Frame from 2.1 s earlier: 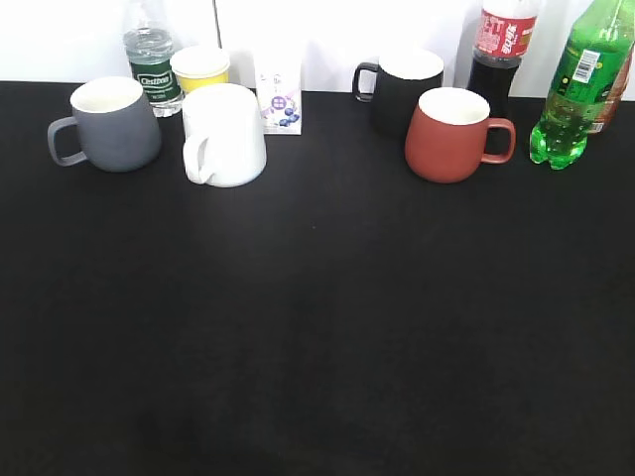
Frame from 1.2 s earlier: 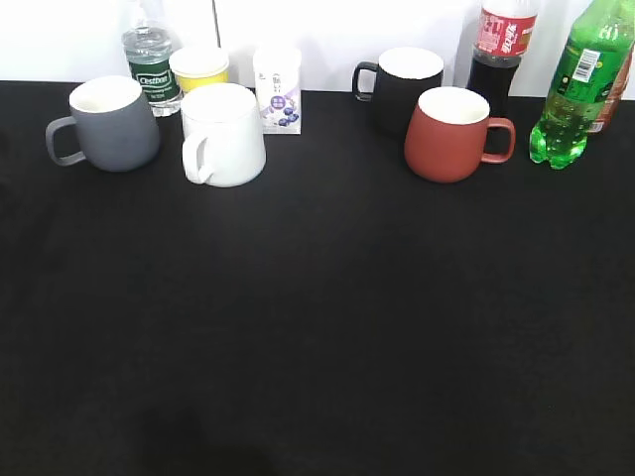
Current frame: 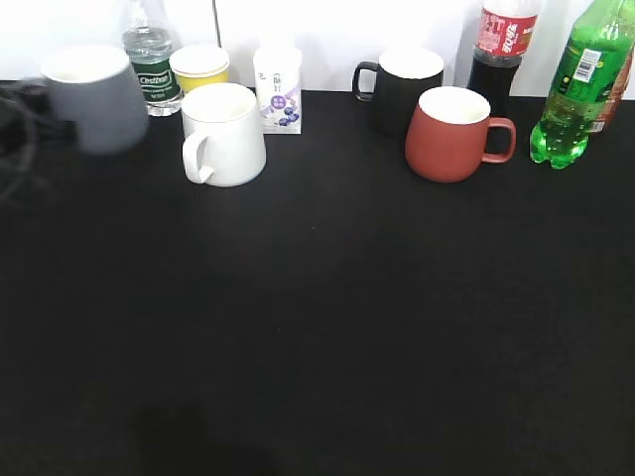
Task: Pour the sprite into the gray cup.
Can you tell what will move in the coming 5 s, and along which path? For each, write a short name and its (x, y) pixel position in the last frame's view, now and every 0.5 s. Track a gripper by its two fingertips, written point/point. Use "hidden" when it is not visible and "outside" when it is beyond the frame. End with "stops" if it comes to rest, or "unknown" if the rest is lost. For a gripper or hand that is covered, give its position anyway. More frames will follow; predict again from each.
gray mug: (94, 99) (116, 142) (138, 184) (138, 184) (144, 195) (201, 218) (240, 227) (242, 227) (244, 229) stops
green Sprite bottle: (584, 79) (584, 79) (584, 79) (586, 77) (594, 56) (479, 66) (381, 90) (373, 93) (373, 91) stops
robot's left gripper: (43, 94)/(51, 94) (80, 140)/(88, 143) (90, 146)/(98, 149) (90, 146)/(98, 149) (94, 148)/(101, 152) (175, 174)/(181, 178) (205, 172)/(211, 177) (209, 175)/(215, 181) stops
robot's right gripper: outside outside (603, 119)/outside (548, 93)/(603, 92) (558, 83)/(598, 80) (381, 87)/(417, 46) (372, 108)/(384, 56) (373, 90)/(377, 39) (378, 84)/(381, 33) stops

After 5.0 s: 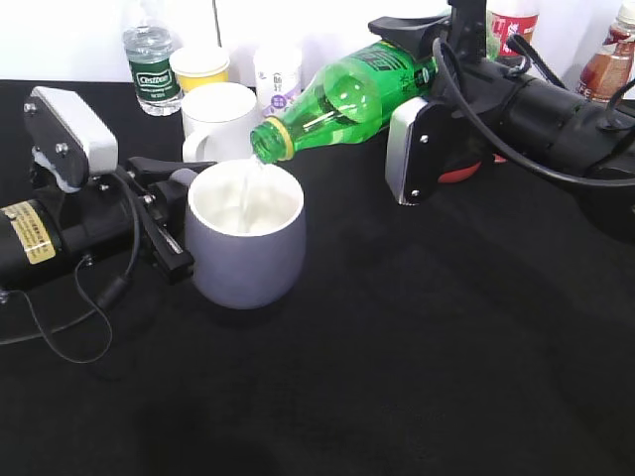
gray mug: (244, 233) (235, 215) (144, 152) (66, 103) (116, 116) (114, 121) stops
green Sprite bottle: (373, 87) (393, 69) (410, 55) (463, 60) (606, 68) (603, 65) (584, 82) (580, 91) stops
robot's left gripper: (212, 174)/(218, 179) (212, 175)/(218, 180) (85, 95)/(93, 97) (19, 108)/(26, 109) (68, 104)/(75, 105) (52, 124)/(75, 126) outside outside outside outside outside
robot's right gripper: (378, 80)/(382, 29) (371, 81)/(390, 28) (361, 63)/(400, 43) (392, 33)/(433, 20) (573, 66)/(614, 64) (570, 63)/(610, 62) (547, 91)/(586, 88) (560, 139)/(613, 136) outside outside outside

